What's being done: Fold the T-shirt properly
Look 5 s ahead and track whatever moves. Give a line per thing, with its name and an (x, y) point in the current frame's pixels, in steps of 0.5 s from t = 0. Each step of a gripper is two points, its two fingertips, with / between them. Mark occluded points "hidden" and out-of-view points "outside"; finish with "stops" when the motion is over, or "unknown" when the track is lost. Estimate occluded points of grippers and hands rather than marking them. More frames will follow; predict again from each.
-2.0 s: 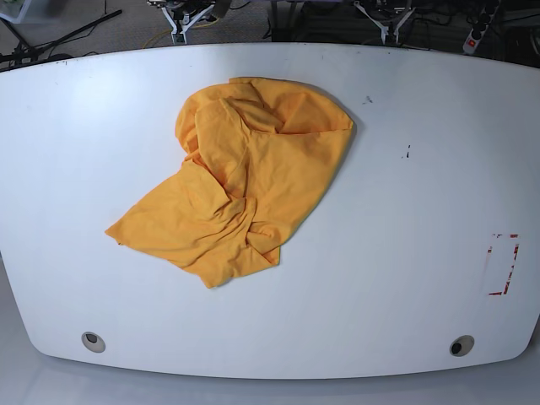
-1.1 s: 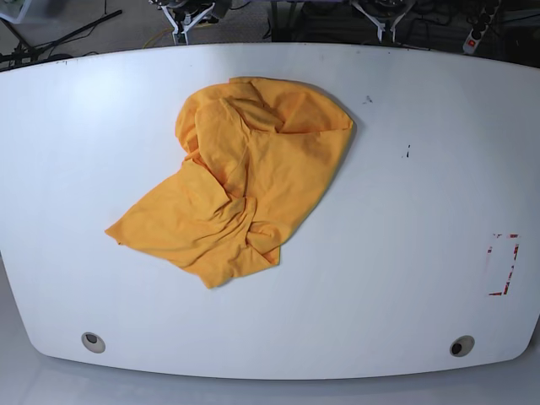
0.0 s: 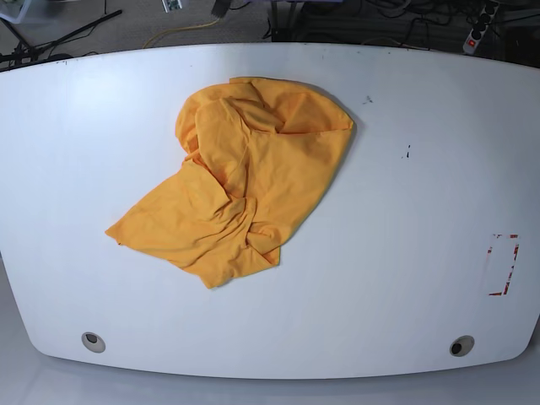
robot's left gripper: outside (433, 4)/(401, 1) (438, 52)/(404, 50) (442, 100)/(405, 99) (438, 97)/(398, 96) (437, 88)/(397, 87) (435, 82)/(396, 81) (435, 82)/(396, 81) (423, 82)/(384, 79) (387, 98)/(346, 93) (369, 121)/(330, 116)
robot's right gripper: outside outside (166, 51)/(155, 53) (177, 100)/(162, 102) (183, 160)/(154, 165) (139, 216)/(115, 209) (141, 222)/(123, 208) (143, 230)/(128, 213) (143, 228)/(134, 217) (138, 210)/(137, 210) (125, 210)/(124, 209)

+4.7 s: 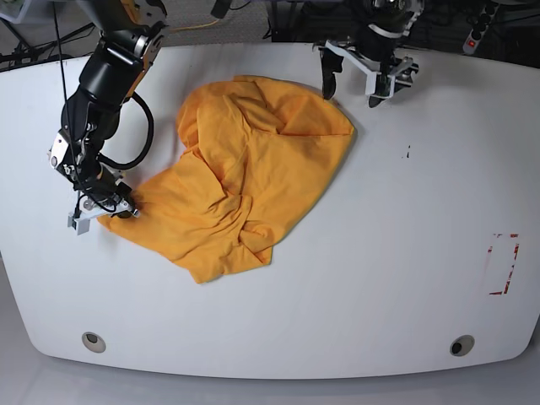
orange T-shirt: (237, 177) (236, 176) (239, 177) (249, 180) (258, 183) (263, 227) (267, 282) (272, 336) (295, 255) (316, 224) (329, 208)
robot's left gripper: (373, 107)/(334, 101) (359, 122)/(321, 115) (342, 124)/(310, 119) (341, 134)/(340, 133) (377, 191)/(376, 191) (409, 297)/(407, 296) (483, 391)/(481, 390) (491, 363)/(489, 362) (445, 237)/(444, 236) (446, 170)/(445, 169) (453, 136)/(452, 136)
robot's right gripper: (127, 213)/(127, 212) (121, 210)/(121, 209) (122, 209)/(121, 208) (107, 205)/(107, 205) (98, 261)/(97, 260) (103, 354)/(102, 354) outside (71, 395)/(69, 395) (93, 265)/(92, 265) (103, 193)/(101, 193) (111, 167)/(110, 167)

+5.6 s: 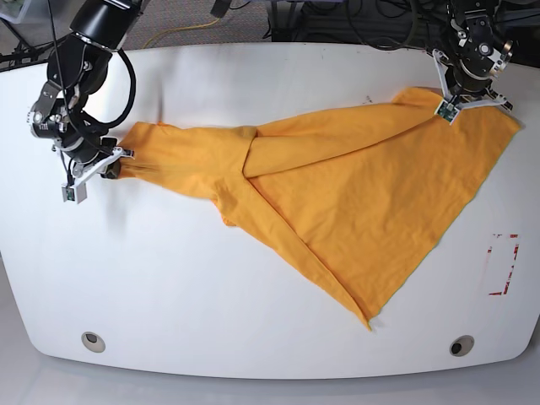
orange T-shirt: (343, 187) (346, 181) (343, 182) (334, 192) (330, 199) (331, 193) (332, 192) (332, 192) (332, 192) (336, 181) (345, 152)
robot's left gripper: (456, 104)/(455, 104) (450, 85)/(449, 84) (466, 112)/(438, 97) (498, 189)/(467, 180) (516, 230)/(484, 224) (498, 237)/(467, 230) (461, 238)/(434, 234) (462, 238)/(437, 237) (442, 229)/(424, 226) (432, 209)/(431, 209) (463, 149)/(461, 149)
robot's right gripper: (113, 176)/(112, 175) (114, 168)/(113, 168) (116, 167)/(115, 167) (117, 164)/(116, 163) (117, 164)/(116, 164) (117, 165)/(116, 165) (122, 164)/(121, 164) (122, 165)/(121, 165) (124, 164)/(123, 164) stops

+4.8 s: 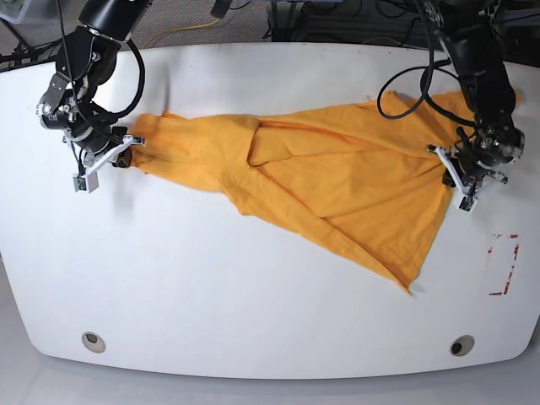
orange T-shirt: (343, 166) (347, 132) (347, 131) (347, 130) (345, 132) (344, 133) (345, 132) (345, 132) (345, 132) (345, 132) (345, 153)
robot's left gripper: (447, 175)/(446, 175) (475, 127)/(474, 126) (505, 165)/(476, 157) (500, 189)/(473, 185) (479, 193)/(454, 191) (469, 190)/(444, 188) (463, 182)/(438, 181) (476, 176)/(450, 175) (445, 191)/(421, 187) (432, 190)/(421, 189) (443, 198)/(442, 197)
robot's right gripper: (125, 164)/(124, 164) (128, 164)/(126, 164) (126, 168)/(125, 167) (130, 167)/(129, 167) (134, 167)/(133, 167) (134, 170)/(133, 170) (133, 175)/(132, 175) stops

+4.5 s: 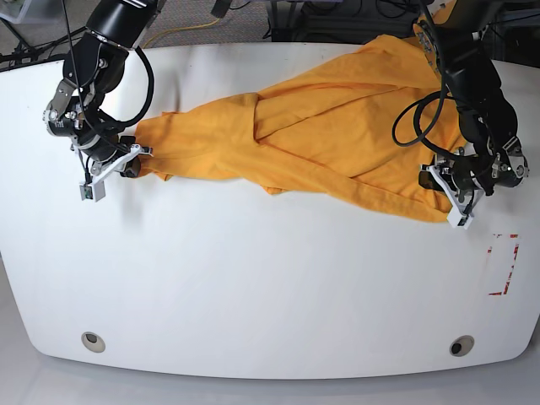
orange T-shirt: (345, 132) (345, 153) (343, 200) (329, 295) (336, 350) (328, 319) (288, 259) (274, 218) (283, 186) (285, 181) (277, 208)
robot's left gripper: (432, 190)/(421, 189) (443, 198)/(442, 197) (438, 263)/(437, 263) (477, 369)/(475, 368) outside (508, 387)/(506, 386) (439, 260)/(437, 259) (416, 151)/(415, 150) (437, 123)/(436, 122) (420, 162)/(419, 161) (432, 224)/(431, 223)
robot's right gripper: (134, 174)/(132, 174) (136, 174)/(135, 174) (113, 240)/(112, 240) (82, 348)/(81, 347) outside (64, 359)/(63, 359) (85, 256)/(84, 256) (93, 176)/(93, 176) (89, 145)/(88, 144) (124, 160)/(123, 160) (103, 215)/(102, 215)

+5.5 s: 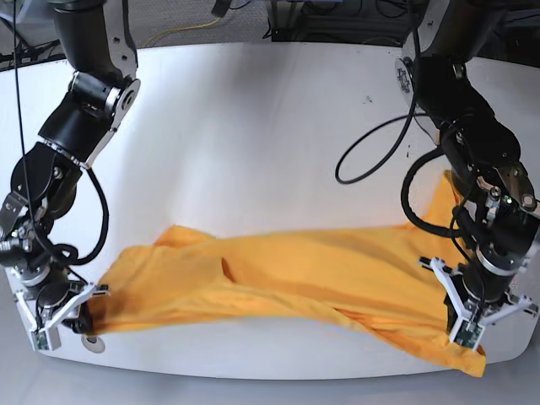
orange T-shirt: (312, 278) (302, 328) (297, 344) (285, 309) (247, 242) (260, 199) (279, 175) (282, 167) stops
robot's left gripper: (455, 338)/(453, 337) outside outside (475, 363)/(474, 362) (431, 228)/(430, 227) (422, 119)/(422, 118) (453, 101)/(451, 100) (469, 112)/(454, 102) (509, 150)/(493, 145) (525, 160)/(509, 156) (529, 156)/(513, 152)
robot's right gripper: (83, 329)/(82, 329) outside outside (41, 326)/(39, 326) (58, 226)/(57, 226) (66, 173)/(65, 173) (78, 135)/(77, 135) (106, 135)/(65, 135) (121, 204)/(87, 197) (138, 249)/(111, 233) (171, 250)/(144, 236)

